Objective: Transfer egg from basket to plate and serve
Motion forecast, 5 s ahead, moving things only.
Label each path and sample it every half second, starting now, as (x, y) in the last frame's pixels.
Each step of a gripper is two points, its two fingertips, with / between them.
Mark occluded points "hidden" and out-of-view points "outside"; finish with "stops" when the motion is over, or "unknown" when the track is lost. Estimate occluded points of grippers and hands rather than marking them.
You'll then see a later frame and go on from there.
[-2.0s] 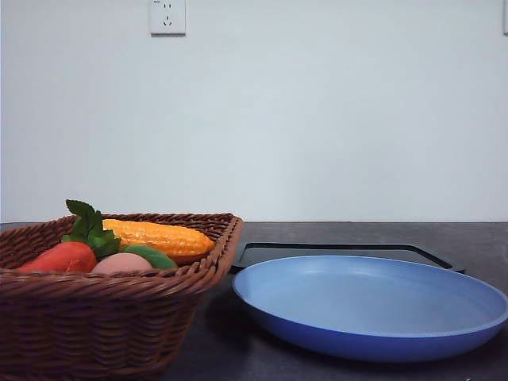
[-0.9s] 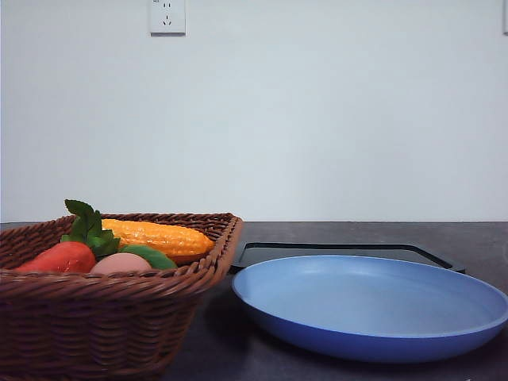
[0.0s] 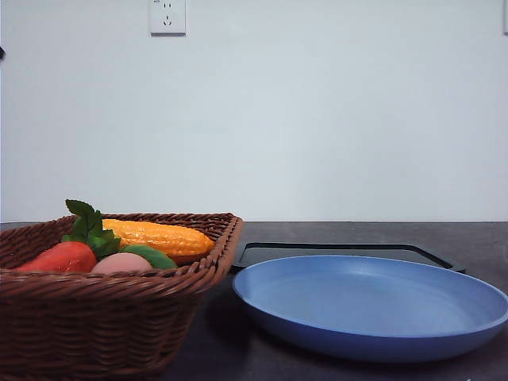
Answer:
brown egg: (122, 277) (122, 277) (122, 277) (122, 277) (122, 277) (122, 277) (122, 278) (117, 277) (126, 199) (209, 53) (298, 70)
blue plate: (371, 306) (371, 306) (371, 306) (371, 306) (379, 276) (404, 210) (413, 187) (413, 187) (413, 187) (389, 163) (364, 154)
robot's left gripper: outside (23, 123)/(27, 118) (46, 119)/(70, 86) (48, 122)/(72, 87) (48, 145)/(82, 101) (86, 210)/(131, 183) (118, 292)/(168, 277) (132, 307)/(159, 300) (135, 241)/(158, 235) (208, 77)/(228, 64) (312, 70)/(337, 51)
robot's right gripper: outside (492, 182)/(500, 188) (467, 264)/(491, 277) (443, 307)/(447, 309) (462, 267)/(462, 267) (494, 177)/(494, 177) (503, 168)/(503, 168) (503, 168)/(503, 168) (503, 168)/(503, 168) (481, 158)/(481, 158) (444, 150)/(444, 150)

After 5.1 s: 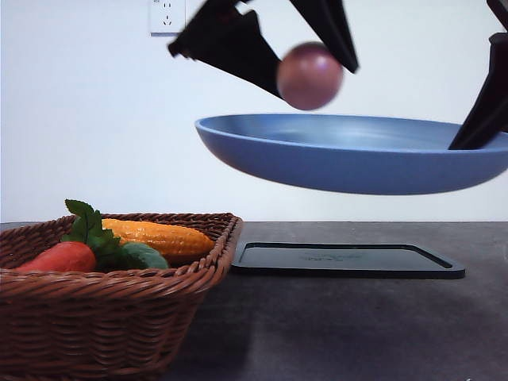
brown egg: (310, 76) (321, 133) (331, 142) (339, 171) (349, 203) (352, 232) (356, 242) stops
blue plate: (361, 153) (361, 162) (364, 171) (354, 191) (343, 212) (336, 235) (337, 245) stops
robot's left gripper: (331, 81)/(356, 63) (346, 141)/(373, 129) (337, 141)/(393, 115) outside outside outside outside outside (132, 33)/(132, 33) (34, 29)/(34, 29) (5, 63)/(5, 63)
robot's right gripper: (443, 152)/(443, 152) (447, 157)/(447, 157) (446, 169)/(446, 169) (434, 214)/(434, 214) (400, 195)/(400, 195) (391, 244)/(391, 244) (389, 245)/(404, 257) (419, 198)/(429, 205) (409, 97)/(409, 97) (421, 6)/(421, 6) (430, 98)/(430, 98)

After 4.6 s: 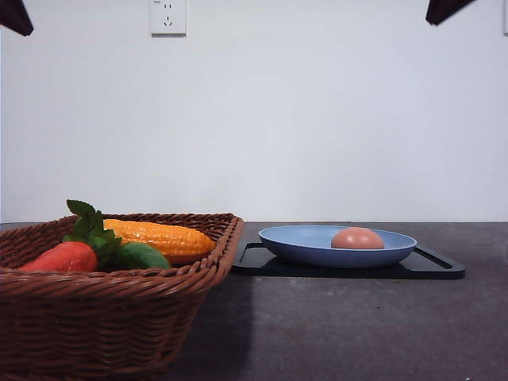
robot's left gripper: (30, 22)/(30, 22) outside outside outside outside outside stops
robot's right gripper: (422, 10)/(422, 10) (431, 121)/(431, 121) (432, 132)/(432, 132) (432, 131)/(432, 131) (432, 131)/(432, 131) (432, 131)/(432, 131) (432, 131)/(432, 131) (491, 43)/(491, 43) outside outside outside

